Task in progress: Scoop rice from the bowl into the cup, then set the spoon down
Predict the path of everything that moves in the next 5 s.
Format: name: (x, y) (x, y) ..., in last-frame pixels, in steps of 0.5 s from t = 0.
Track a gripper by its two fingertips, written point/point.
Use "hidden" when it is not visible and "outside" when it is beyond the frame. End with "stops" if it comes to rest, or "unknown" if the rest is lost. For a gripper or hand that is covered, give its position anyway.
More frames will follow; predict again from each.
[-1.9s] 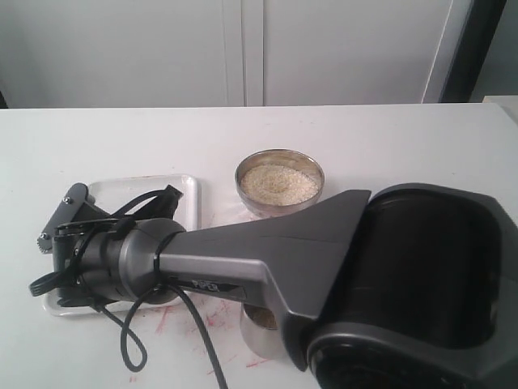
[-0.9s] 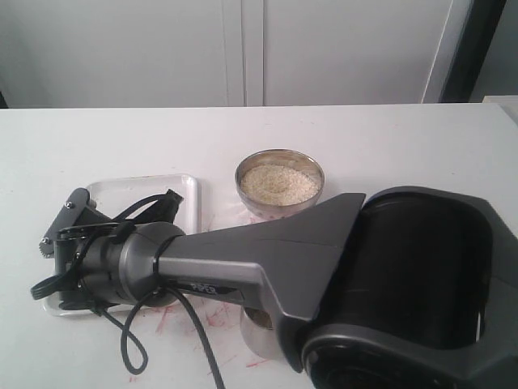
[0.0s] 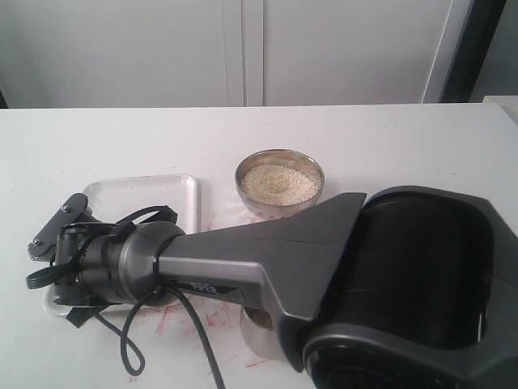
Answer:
robot's right gripper: (131, 269)/(139, 260) (116, 265)/(134, 247) (108, 235)/(109, 235) (86, 176)/(86, 176) (108, 148)/(108, 148) (154, 116)/(154, 115) (253, 111)/(253, 111) (390, 163)/(390, 163) (326, 331)/(326, 330) (339, 377)/(339, 377) outside

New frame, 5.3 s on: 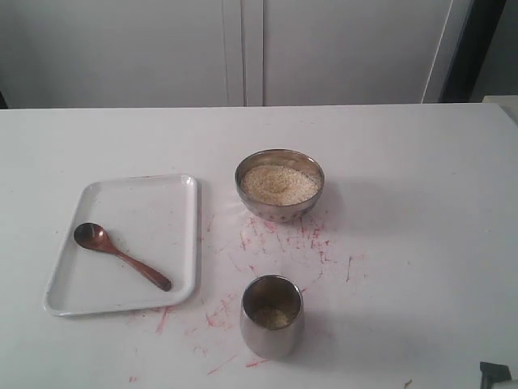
robot's right gripper: outside outside (420, 363)/(420, 363) (483, 313)/(483, 313) (516, 312)/(516, 312) outside outside outside stops

